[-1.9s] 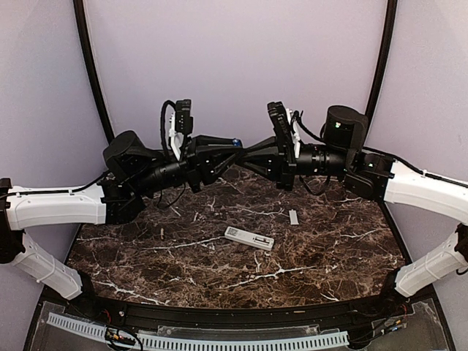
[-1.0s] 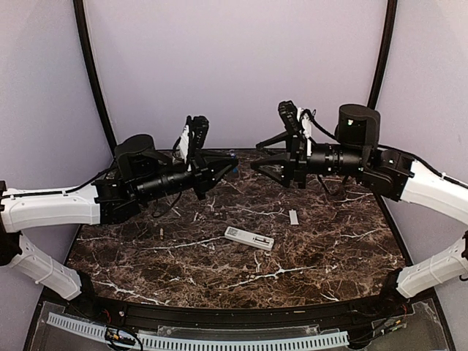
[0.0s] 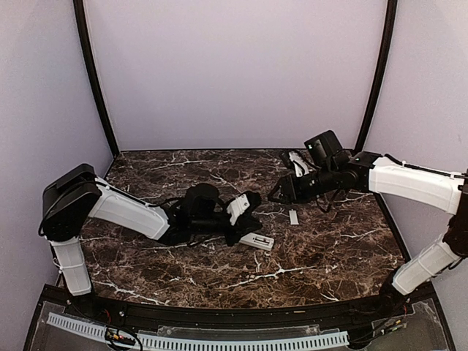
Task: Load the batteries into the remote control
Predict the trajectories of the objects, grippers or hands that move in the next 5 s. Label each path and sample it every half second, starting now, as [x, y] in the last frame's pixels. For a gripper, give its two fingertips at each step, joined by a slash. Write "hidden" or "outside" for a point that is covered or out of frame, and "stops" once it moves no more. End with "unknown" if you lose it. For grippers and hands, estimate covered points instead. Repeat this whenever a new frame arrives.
robot's left gripper: [260, 224]/[261, 227] [273, 234]/[273, 236] [269, 241]/[269, 244] [268, 239]/[268, 241] [268, 238]/[267, 243] [268, 233]/[267, 246] [270, 226]/[269, 245] [245, 191]/[253, 204] [229, 203]/[242, 213] [192, 191]/[213, 196] [176, 191]/[198, 195]
robot's right gripper: [269, 197]/[279, 197] [276, 208]/[287, 207] [278, 207]/[289, 206] [279, 208]/[289, 207] [278, 208]/[289, 208] [278, 208]/[288, 208] [277, 208]/[288, 208] [278, 217]/[287, 217] [267, 225]/[277, 223] [231, 236]/[245, 226] [234, 238]/[239, 231]

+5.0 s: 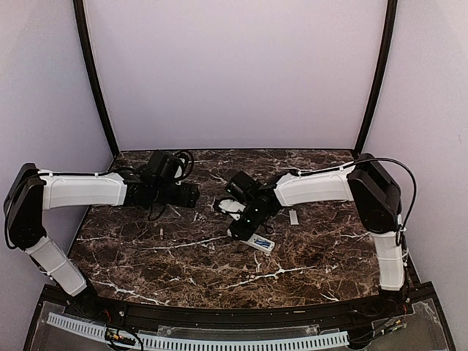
white remote control: [251, 240] [246, 247] [242, 249] stops
robot's left gripper: [177, 191]/[199, 195] [169, 197]/[191, 201] [168, 197]/[189, 201] [205, 215]/[217, 226] [239, 230]/[246, 240] [240, 236]/[246, 246] stops
robot's right gripper: [234, 238]/[240, 231] [229, 251]/[231, 242] [220, 252]/[223, 237] [256, 216]/[265, 213] [261, 226]/[267, 226] [258, 234]/[264, 233] [257, 237]/[261, 237] [254, 237]/[258, 237] stops

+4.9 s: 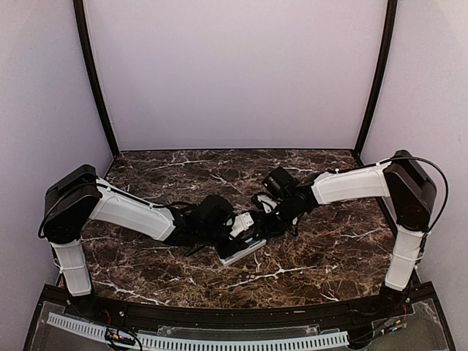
white remote control: [242, 251] [242, 251] [242, 250] [242, 250] [244, 250] [234, 231] [231, 219] [231, 222] [233, 228] [235, 231] [237, 235]
blue battery: [254, 242] [253, 243] [253, 242] [254, 242] [257, 246] [246, 229] [243, 220] [245, 225] [246, 232] [248, 235] [249, 238]
robot's left gripper: [242, 237]/[247, 247] [242, 237]/[247, 247] [242, 237]/[247, 247] [240, 238]/[247, 258] [232, 250]/[234, 259] [220, 229]/[223, 239] [220, 212]/[220, 221] [222, 218]/[221, 226] [222, 222]/[221, 229] [223, 223]/[222, 231] [227, 231]/[226, 239]
robot's right gripper: [253, 238]/[258, 238] [249, 240]/[253, 240] [254, 229]/[259, 229] [262, 228]/[269, 228] [263, 229]/[271, 229] [264, 226]/[272, 226] [264, 227]/[272, 226] [264, 229]/[273, 228] [262, 228]/[271, 227] [251, 236]/[256, 227] [255, 243]/[257, 232]

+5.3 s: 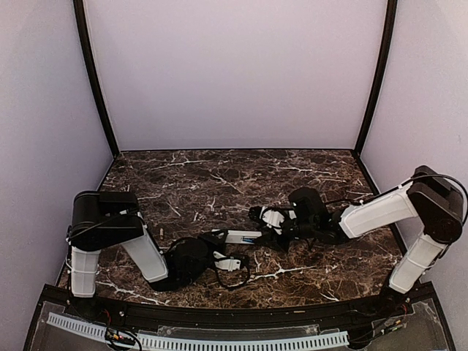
white remote control: [237, 237] [238, 238] [238, 239] [239, 239] [243, 235] [246, 231] stops
blue battery: [249, 240] [251, 242] [250, 244] [249, 263] [242, 281] [234, 299] [233, 301] stops
robot's left gripper: [226, 231]/[226, 239] [227, 231]/[227, 239] [227, 232]/[226, 240] [225, 223]/[225, 241] [222, 226]/[225, 251] [210, 205]/[222, 230] [176, 175]/[199, 190] [176, 180]/[199, 196] [175, 181]/[198, 196] [173, 179]/[197, 193] [172, 176]/[196, 190]
robot's right gripper: [254, 241]/[257, 229] [249, 239]/[251, 232] [248, 241]/[249, 237] [249, 242]/[250, 238] [252, 239]/[253, 236] [256, 228]/[263, 223] [232, 304]/[232, 290] [230, 308]/[229, 294] [230, 313]/[230, 301] [231, 307]/[232, 302] [233, 305]/[234, 303]

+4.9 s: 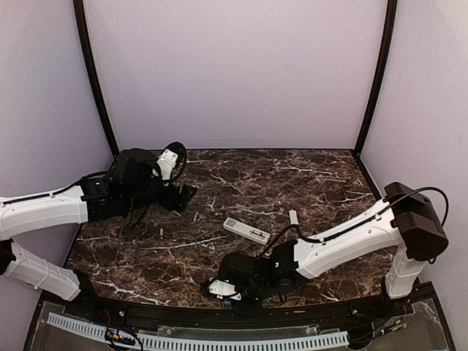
white remote control: [246, 231] [246, 231] [246, 231] [246, 231] [246, 230] [239, 233] [230, 238] stops
blue battery: [232, 303] [240, 280] [266, 212] [282, 192] [280, 193] [276, 196] [267, 200] [249, 198] [238, 203] [235, 204] [235, 204]
robot's left gripper: [172, 176]/[196, 190] [171, 173]/[195, 187] [220, 204]/[228, 226] [236, 206]/[235, 230] [236, 219]/[234, 237] [226, 231]/[226, 241] [219, 224]/[220, 246] [234, 186]/[234, 210] [233, 190]/[233, 205] [234, 196]/[233, 205] [233, 200]/[233, 203]
robot's right gripper: [233, 305]/[234, 303] [241, 286]/[241, 285] [272, 199]/[273, 197] [283, 193]/[283, 193] [280, 194]/[281, 193] [280, 196]/[281, 195] [268, 202]/[268, 201] [251, 202]/[251, 201] [240, 205]/[241, 204] [237, 207]/[237, 207] [236, 205]/[238, 203]

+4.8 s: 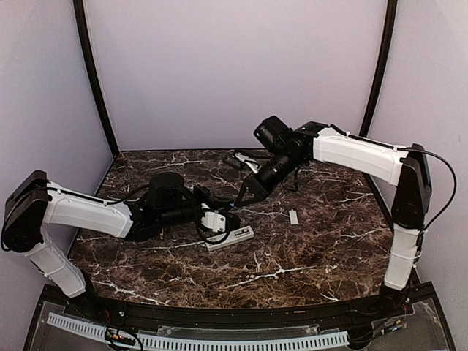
white remote control: [230, 238] [230, 238] [230, 238] [230, 238] [230, 238] [230, 238] [230, 238] [238, 243] [248, 248] stops
blue battery: [235, 204] hidden hidden hidden [238, 193] [245, 207] [251, 220] [257, 227] [261, 234] [262, 239] [262, 239]
robot's left gripper: [233, 201]/[233, 204] [233, 197]/[234, 201] [233, 191]/[235, 194] [233, 193]/[235, 195] [221, 194]/[233, 218] [215, 227]/[224, 250] [220, 238]/[223, 247] [229, 241]/[232, 251] [236, 242]/[239, 258] [231, 244]/[234, 257] [230, 247]/[233, 257]
robot's right gripper: [237, 205]/[237, 205] [246, 173]/[252, 169] [241, 179]/[247, 178] [237, 188]/[238, 188] [244, 193]/[245, 193] [249, 217]/[249, 217] [255, 218]/[256, 218] [264, 230]/[265, 230] [263, 231]/[264, 231] [265, 238]/[267, 238] [264, 235]/[265, 236]

